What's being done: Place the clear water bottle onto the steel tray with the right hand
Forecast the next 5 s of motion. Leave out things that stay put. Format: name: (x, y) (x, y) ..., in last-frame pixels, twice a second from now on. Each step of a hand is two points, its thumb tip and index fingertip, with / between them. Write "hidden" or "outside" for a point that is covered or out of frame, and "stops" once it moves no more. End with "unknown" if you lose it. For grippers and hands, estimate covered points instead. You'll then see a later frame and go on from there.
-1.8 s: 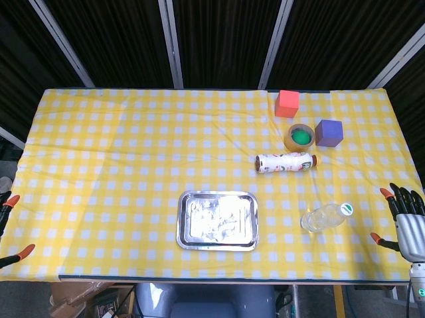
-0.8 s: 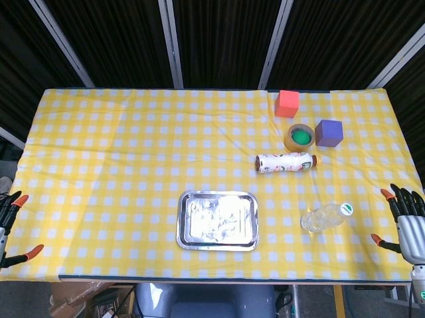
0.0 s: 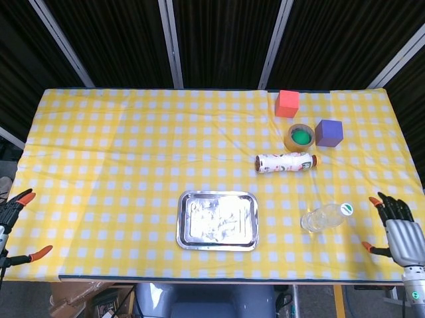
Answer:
clear water bottle: (324, 217) (323, 217) (322, 217) (318, 216) (319, 212) (301, 210) (283, 207) (276, 195) (281, 191) (284, 202) (285, 198)
left robot hand: (52, 246)/(35, 193) (48, 243)/(28, 192) (52, 244)/(34, 194) (54, 245)/(39, 196) (55, 246)/(41, 196) (52, 244)/(35, 194) (45, 242)/(28, 194) (39, 241)/(24, 195) stops
right robot hand: (363, 242)/(370, 197) (328, 256)/(337, 217) (313, 245)/(320, 206) (304, 230)/(309, 206) (302, 215)/(306, 207) (282, 216)/(286, 204) (264, 215)/(268, 202) (255, 204)/(259, 190) (259, 200)/(264, 186) (265, 210)/(268, 199) (264, 207)/(267, 193)

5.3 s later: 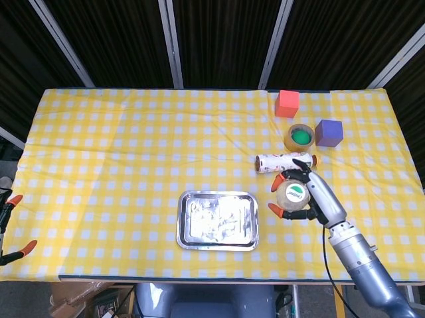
clear water bottle: (292, 195) (274, 218) (345, 200) (307, 209) (257, 221) (292, 208) (325, 207) (271, 215) (248, 215) (247, 218) (245, 226)
left robot hand: (36, 241)/(22, 196) (38, 241)/(25, 196) (42, 242)/(31, 197) (43, 241)/(31, 196) (40, 239)/(28, 194) (41, 240)/(30, 195) (42, 240)/(29, 195) (39, 238)/(24, 194) (38, 237)/(24, 193) (40, 238)/(26, 193) (41, 238)/(28, 193)
right robot hand: (269, 205)/(273, 189) (257, 228)/(259, 215) (325, 202)/(329, 193) (287, 217)/(290, 205) (239, 232)/(241, 219) (273, 215)/(276, 204) (306, 212)/(309, 201) (254, 225)/(255, 213) (231, 223)/(233, 212) (231, 225)/(233, 214) (229, 236)/(230, 214)

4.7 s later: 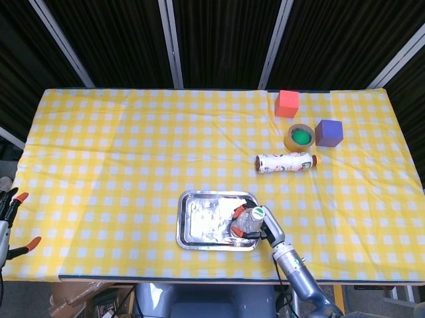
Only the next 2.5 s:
clear water bottle: (248, 222) (243, 229) (242, 231) (245, 231) stops
right robot hand: (232, 228)/(234, 217) (227, 241)/(228, 212) (232, 246)/(234, 205) (277, 238)/(282, 192) (326, 233)/(332, 187) (364, 234)/(368, 187)

